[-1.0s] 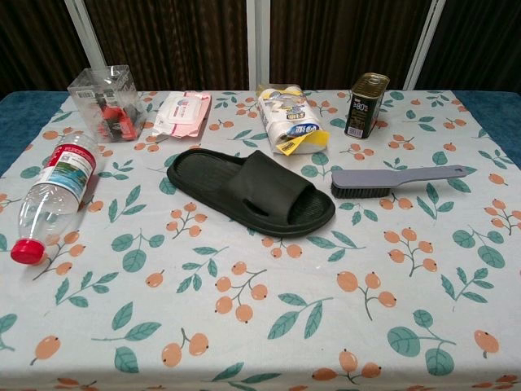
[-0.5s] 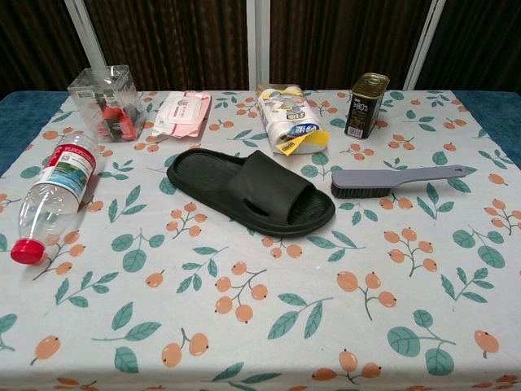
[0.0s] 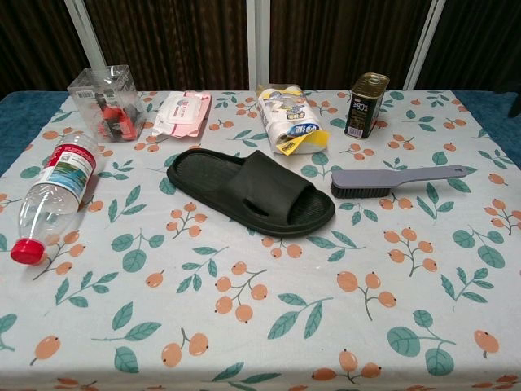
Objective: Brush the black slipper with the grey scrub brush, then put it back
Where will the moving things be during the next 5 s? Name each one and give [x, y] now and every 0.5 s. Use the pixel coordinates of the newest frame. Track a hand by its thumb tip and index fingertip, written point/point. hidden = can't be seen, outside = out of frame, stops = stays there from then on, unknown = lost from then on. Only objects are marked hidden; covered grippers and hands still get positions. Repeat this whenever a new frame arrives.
grey scrub brush: [391, 180] [391, 180] [391, 180] [391, 181] [385, 175] [379, 146] [399, 67] [388, 64] [369, 103] [325, 138] [301, 157]
left robot hand: outside outside outside outside outside outside [43, 139]/[94, 59] [171, 175]/[226, 127] [187, 195]/[239, 155] stops
right robot hand: outside [451, 187]/[422, 157] [433, 198]/[409, 169] [424, 207]/[409, 183] [404, 195]/[400, 173] [392, 160]/[396, 147] [412, 92]/[420, 79] [406, 85]/[417, 70] [388, 120]/[394, 104] [348, 146]/[348, 130] [323, 168]/[322, 153]

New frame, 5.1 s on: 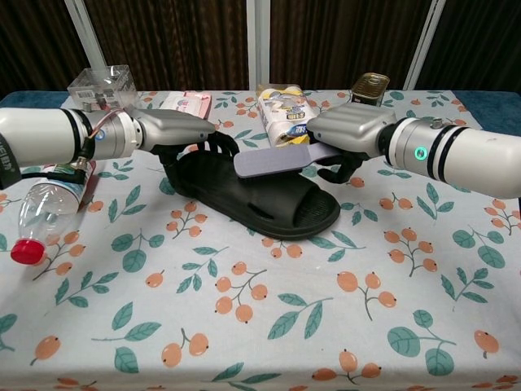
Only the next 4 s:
grey scrub brush: [297, 160] [311, 143] [319, 168] [319, 150] [332, 175] [365, 183] [399, 169] [401, 180] [401, 180]
left robot hand: [186, 194]/[237, 156] [188, 195]/[240, 158] [187, 195]/[239, 159] [185, 196]/[237, 160] [183, 195]/[236, 159] [170, 174]/[220, 127] [148, 138]/[193, 74] [49, 124]/[87, 53] outside
right robot hand: [318, 172]/[317, 158] [331, 161]/[332, 147] [342, 183]/[341, 168] [342, 166]/[341, 152] [355, 189]/[353, 175] [391, 194]/[387, 178] [427, 179]/[421, 160] [453, 182]/[406, 123] outside

